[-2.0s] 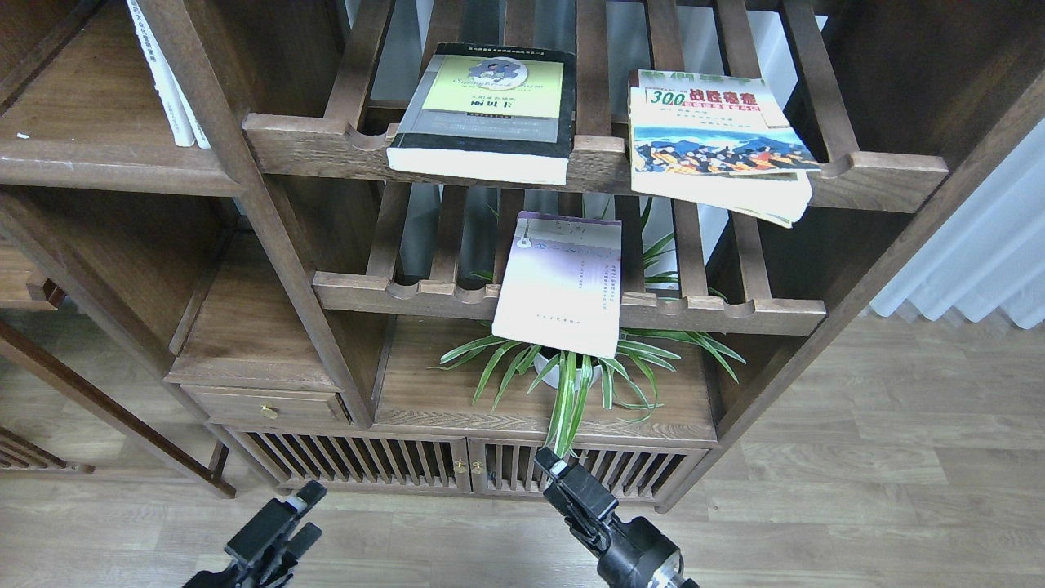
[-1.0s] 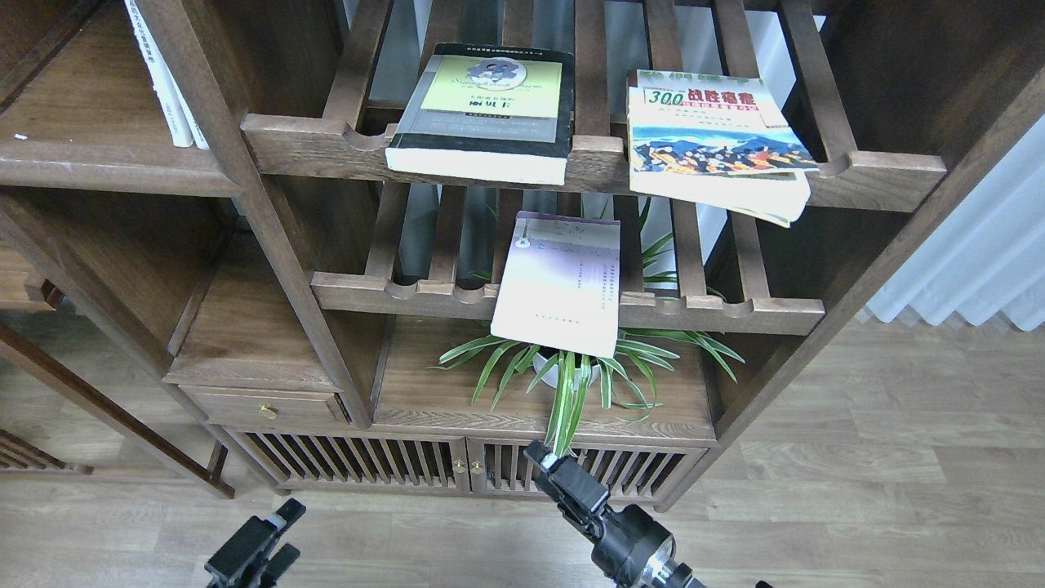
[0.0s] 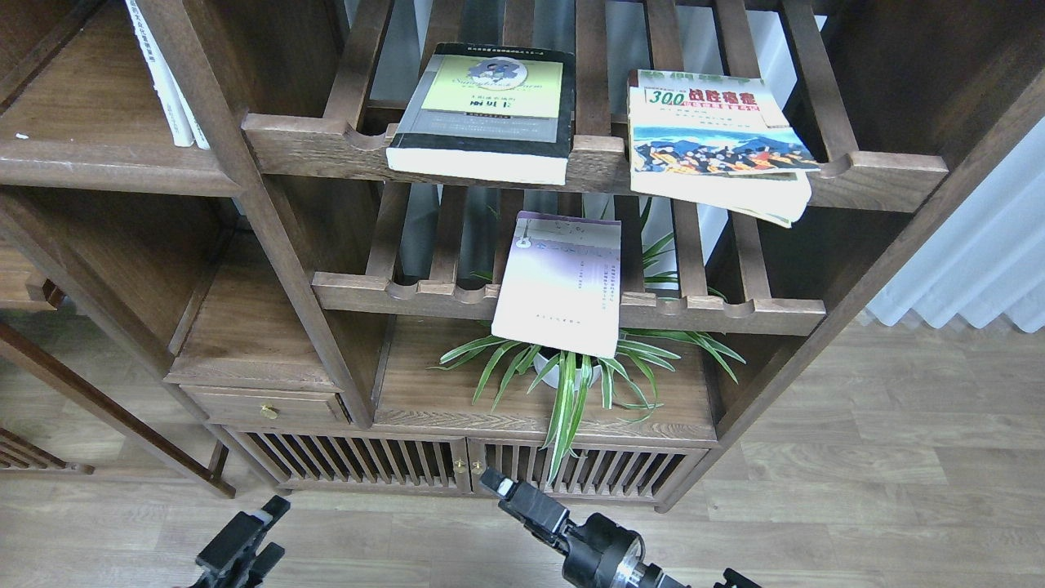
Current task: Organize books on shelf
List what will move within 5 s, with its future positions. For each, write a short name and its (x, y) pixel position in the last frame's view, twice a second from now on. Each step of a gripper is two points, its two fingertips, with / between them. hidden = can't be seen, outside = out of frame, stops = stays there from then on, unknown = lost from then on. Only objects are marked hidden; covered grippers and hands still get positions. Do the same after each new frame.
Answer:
pale lavender book: (560, 283) (560, 283) (560, 282) (561, 281) (562, 279) (565, 271) (567, 274) (537, 315) (521, 364) (493, 421) (472, 498)
robot's left gripper: (258, 499)/(317, 539) (191, 524)/(257, 551) (178, 522)/(244, 548) (176, 521)/(242, 547) (162, 520)/(230, 546) (158, 520)/(226, 545) (154, 518)/(223, 543) (159, 523)/(226, 550) (182, 514)/(246, 543) (279, 551)/(337, 582) (269, 530)/(331, 553)
robot's right gripper: (513, 457)/(471, 519) (528, 368)/(473, 418) (535, 333)/(479, 379) (572, 297)/(518, 333) (574, 306)/(524, 340) (576, 281)/(542, 298) (560, 312)/(558, 313) (531, 357)/(529, 359) (513, 425)/(510, 427) (482, 491)/(478, 494) (476, 548)/(473, 552)

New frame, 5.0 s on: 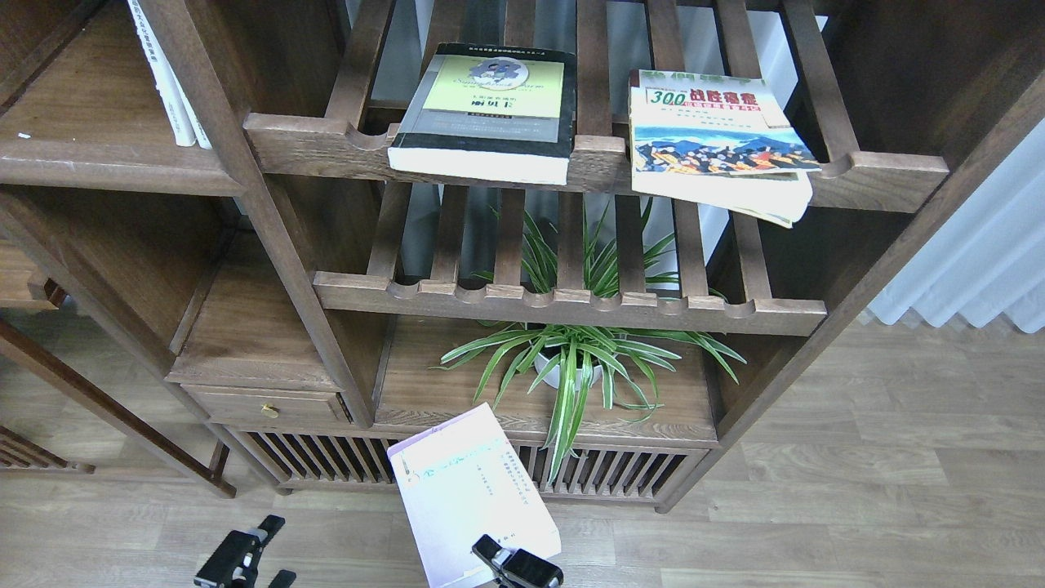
pale lavender book: (472, 498) (458, 513) (443, 513) (439, 516) (439, 517) (428, 518) (337, 531) (255, 534) (172, 516) (106, 484) (95, 487)
robot's left gripper: (269, 530)/(331, 553) (311, 499)/(369, 529) (359, 483)/(409, 512) (410, 489)/(439, 509) (428, 497)/(431, 499) (419, 497)/(421, 499) (324, 521)/(328, 522) (244, 519)/(249, 520) (175, 502)/(182, 503) (92, 455)/(103, 457) (73, 458)/(84, 460)
robot's right gripper: (476, 548)/(473, 552) (467, 568)/(463, 572) (444, 583)/(441, 586) (443, 584)/outside (444, 584)/outside (468, 562)/outside (474, 540)/outside (503, 516)/(453, 582) (518, 523)/(469, 586) (515, 529)/outside (512, 534)/outside

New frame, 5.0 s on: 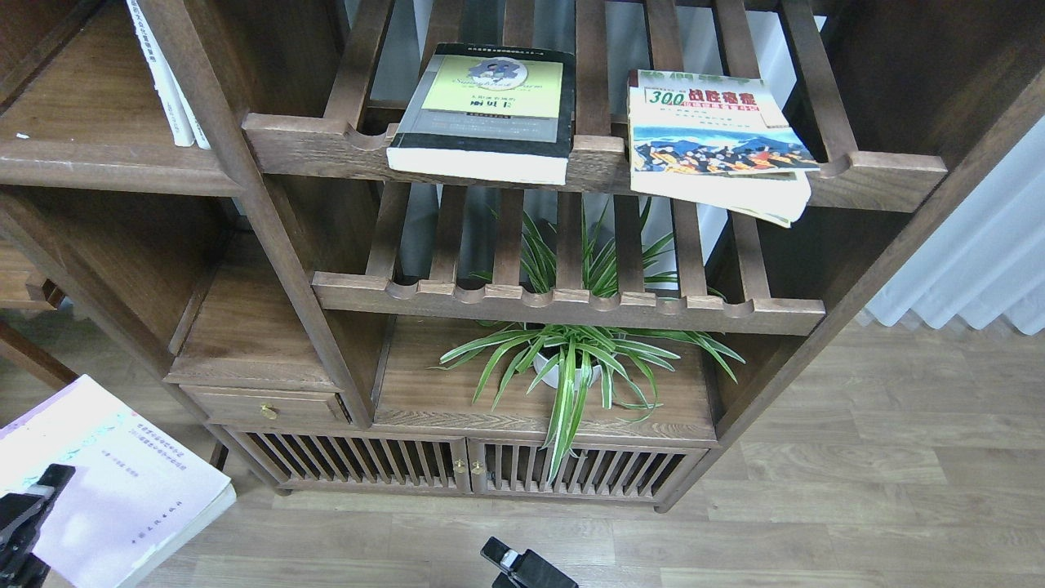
pale lavender book: (95, 487) (75, 490) (56, 485) hidden hidden hidden hidden hidden hidden hidden hidden
robot's left gripper: (71, 458)/(82, 460) (54, 463)/(66, 466) (33, 455)/(45, 458) outside outside outside outside outside outside outside outside
robot's right gripper: (512, 533)/outside (511, 524)/outside (524, 522)/(476, 582) (531, 513)/(483, 571) (536, 513)/(488, 570) (535, 513)/(487, 570) (534, 511)/(485, 568) (533, 502)/(484, 558) (530, 472)/(479, 526) (526, 476)/(475, 530) (529, 481)/(478, 535)

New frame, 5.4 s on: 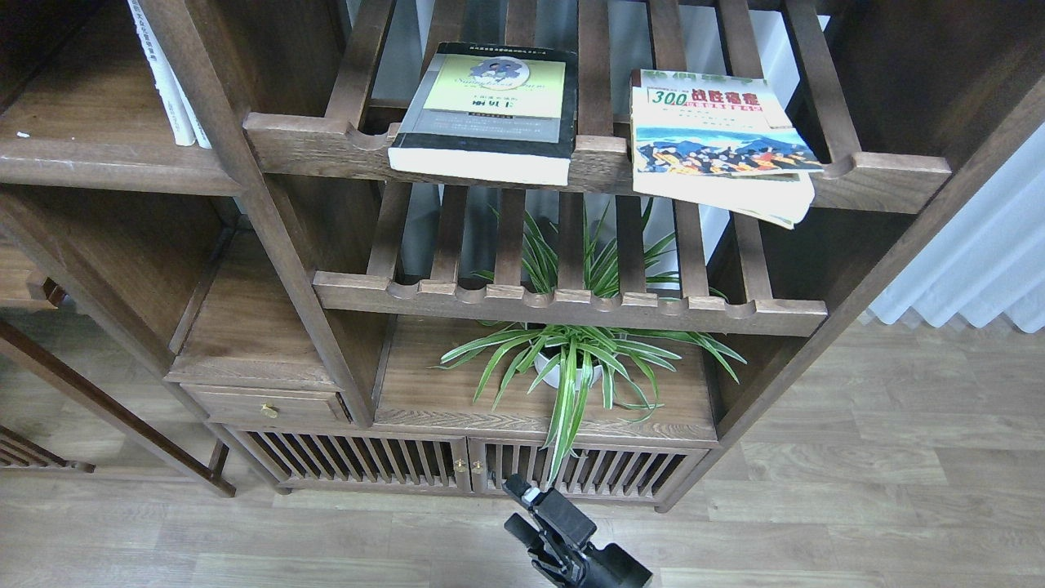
pale lavender book: hidden hidden hidden hidden (91, 2) (110, 2) (102, 5) (86, 4) (50, 2) (74, 10) (105, 23)
robot's right gripper: (531, 477)/(479, 530) (535, 464)/(484, 515) (533, 460)/(481, 510) (535, 456)/(482, 504) (534, 446)/(482, 494) (535, 430)/(482, 477) (536, 427)/(483, 473) (535, 423)/(481, 470) (536, 414)/(483, 459) (537, 416)/(483, 460) (541, 410)/(486, 451)

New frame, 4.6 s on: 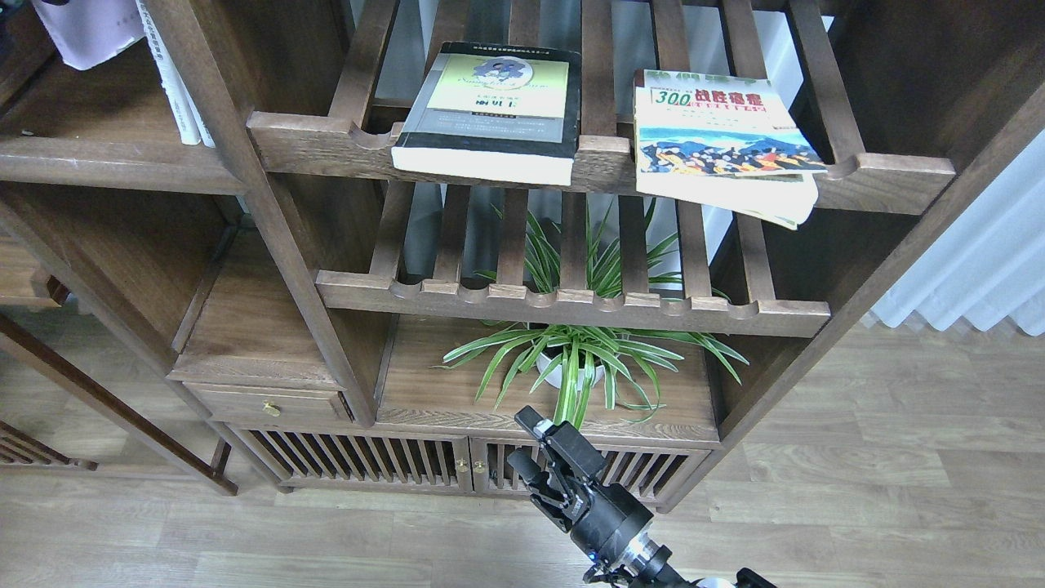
pale lavender book: (90, 13) (111, 26) (129, 64) stops
robot's left gripper: outside outside outside outside outside outside/(29, 229) outside/(49, 252) stops
robot's right gripper: (538, 416)/(484, 459) (540, 408)/(486, 449) (539, 403)/(485, 444) (538, 403)/(484, 444) (533, 390)/(477, 432) (591, 338)/(530, 374) (705, 258)/(633, 297) (694, 233)/(619, 287) (710, 153)/(624, 214) (707, 146)/(622, 208) (727, 131)/(640, 188)

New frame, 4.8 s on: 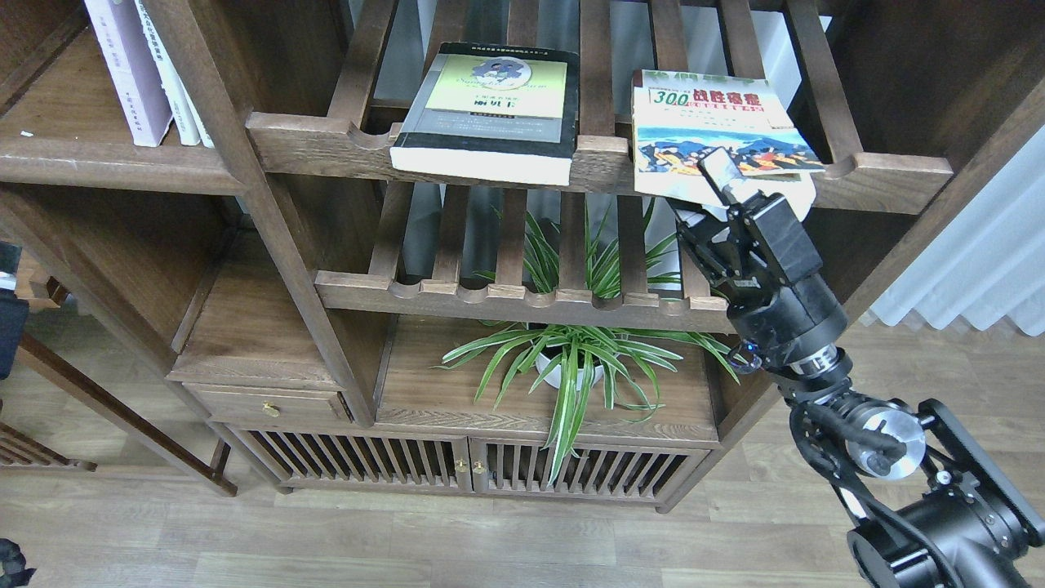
colorful book with 300 on its cover: (722, 140) (722, 139) (722, 138) (718, 127) (716, 117) (726, 170) (725, 266) (690, 380) (610, 453) (519, 470) (487, 480)
robot's left gripper: outside/(51, 251) outside/(42, 244) outside/(41, 242) outside/(38, 235) outside/(40, 233) outside/(34, 235) outside/(99, 273) (72, 286)/(173, 320) (200, 365)/(277, 402) (277, 424)/(347, 457) (352, 454)/(418, 485)
robot's right gripper: (718, 132)/(632, 191) (737, 130)/(651, 184) (746, 136)/(684, 171) (764, 157)/(722, 179) (751, 175)/(746, 177) (742, 246)/(738, 248) (734, 380)/(731, 382) (739, 447)/(735, 450) (630, 496)/(627, 500) (549, 485)/(546, 489) (523, 488)/(520, 492)

